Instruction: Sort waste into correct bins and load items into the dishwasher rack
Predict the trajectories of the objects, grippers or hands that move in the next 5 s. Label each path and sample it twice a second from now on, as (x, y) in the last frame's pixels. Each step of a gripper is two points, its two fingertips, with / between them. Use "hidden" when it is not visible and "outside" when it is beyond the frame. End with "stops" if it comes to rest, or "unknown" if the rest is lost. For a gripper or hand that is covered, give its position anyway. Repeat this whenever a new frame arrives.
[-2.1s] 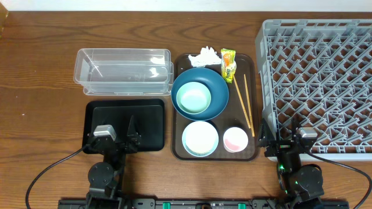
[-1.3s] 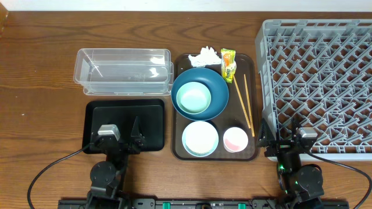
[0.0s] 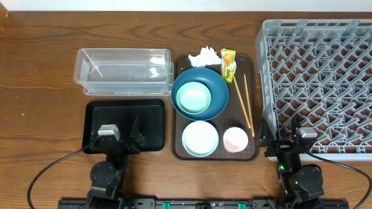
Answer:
pink cup: (235, 139) (235, 139) (235, 139) (235, 139) (235, 139) (235, 139) (236, 140) (238, 142) (240, 144) stops
robot's left gripper: (110, 120)/(137, 118) (107, 121)/(134, 117) (111, 116)/(137, 115) (124, 105)/(151, 107) (168, 72)/(189, 74) (203, 113)/(225, 122) (224, 136)/(235, 143) (220, 129)/(230, 134) (230, 136)/(239, 142) (232, 139)/(234, 140) (231, 140)/(240, 146)
robot's right gripper: (263, 119)/(291, 119) (263, 119)/(291, 119) (255, 123)/(281, 119) (258, 116)/(289, 111) (235, 89)/(263, 84) (285, 79)/(310, 93) (283, 89)/(308, 102) (283, 91)/(308, 103) (283, 91)/(308, 104) (281, 93)/(304, 103) (279, 93)/(301, 102)

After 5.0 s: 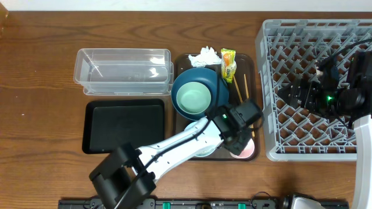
pink cup: (242, 146) (235, 135) (214, 72) (213, 76) (220, 75) (227, 74) (276, 91) (315, 96) (330, 90) (332, 93) (331, 93)
robot's left gripper: (231, 140)/(240, 146) (227, 135)/(227, 136) (197, 74)/(198, 74) (200, 81)/(200, 81) (202, 83)/(203, 83) (197, 80)/(200, 79) (195, 78)/(198, 77) (194, 80)/(198, 78) (194, 80)/(198, 77) (194, 80)/(198, 77) (171, 90)/(184, 88)
robot's right gripper: (279, 93)/(301, 102) (278, 94)/(300, 102) (246, 101)/(256, 92) (229, 101)/(231, 76) (219, 99)/(216, 77) (232, 85)/(239, 74) (299, 107)/(317, 115) (305, 90)/(322, 99) (335, 85)/(350, 97) (328, 83)/(350, 101) (287, 71)/(312, 80)

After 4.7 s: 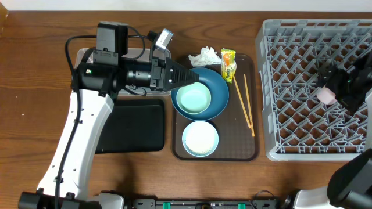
mint green bowl: (194, 98) (194, 98) (202, 92) (242, 67) (283, 42) (304, 35) (298, 41) (290, 47) (286, 53) stops
robot's left gripper: (194, 79)/(198, 77) (127, 108)/(149, 103) (84, 121)/(116, 109) stops
robot's right gripper: (316, 81)/(338, 98) (262, 77)/(285, 78) (204, 84)/(220, 81) (209, 97)/(209, 97) (286, 51)/(286, 51) (324, 35)/(324, 35) (304, 41)/(304, 41) (279, 45)/(292, 39) (259, 47)/(289, 40) (231, 90)/(244, 88) (236, 102)/(240, 102)

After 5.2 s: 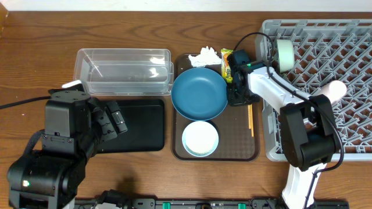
dark blue plate: (200, 93) (199, 95) (198, 96) (234, 83) (328, 50) hidden (360, 65) (349, 71) (333, 76) (330, 77) (330, 77)
robot's right gripper: (238, 103)/(241, 103) (230, 92)/(242, 90) (223, 98)/(227, 98) (236, 83)/(236, 83) (363, 55)/(363, 55) outside outside (348, 58)/(371, 54) (293, 60)/(318, 57) (229, 107)/(242, 105) (238, 105)/(249, 105)

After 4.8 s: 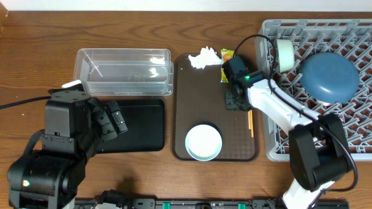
wooden chopstick: (248, 98) (246, 92) (243, 86) (271, 79) hidden hidden hidden hidden hidden hidden hidden
wooden chopstick: (251, 106) (250, 106) (249, 106) (249, 106) (249, 106) (249, 106) (247, 106) (254, 101) (267, 91) hidden hidden
robot's right gripper: (235, 103)/(246, 103) (241, 105)/(242, 105) (244, 94)/(244, 94) (277, 87)/(277, 87) (271, 92)/(282, 92) (241, 98)/(251, 97) (243, 108)/(251, 106) (243, 110)/(243, 110) (277, 78)/(277, 78) (272, 86)/(283, 85) (257, 84)/(272, 80)

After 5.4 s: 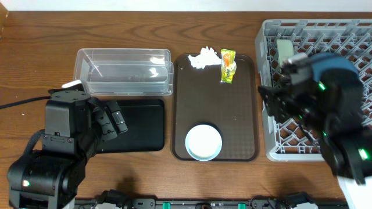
light blue bowl: (203, 142) (203, 142) (203, 142) (203, 142) (203, 142) (203, 142) (203, 142) (202, 141) (190, 130) (172, 117) (153, 112)
white rice: (203, 142) (203, 142) (203, 142) (203, 142) (203, 142) (203, 142) (203, 142) (202, 141) (190, 131) (171, 119) (148, 121)
robot's left gripper: (81, 121)/(116, 108) (81, 121)/(116, 108) (81, 121)/(116, 108) (81, 121)/(116, 108) (84, 121)/(119, 108) (140, 117)/(168, 112) (200, 126)/(219, 127) (212, 137)/(217, 137) (210, 139)/(211, 139) (183, 106)/(183, 106) (155, 104)/(155, 103)
robot's right gripper: (261, 90)/(280, 83) (283, 121)/(326, 106) (283, 122)/(325, 108) (279, 144)/(318, 131) stops

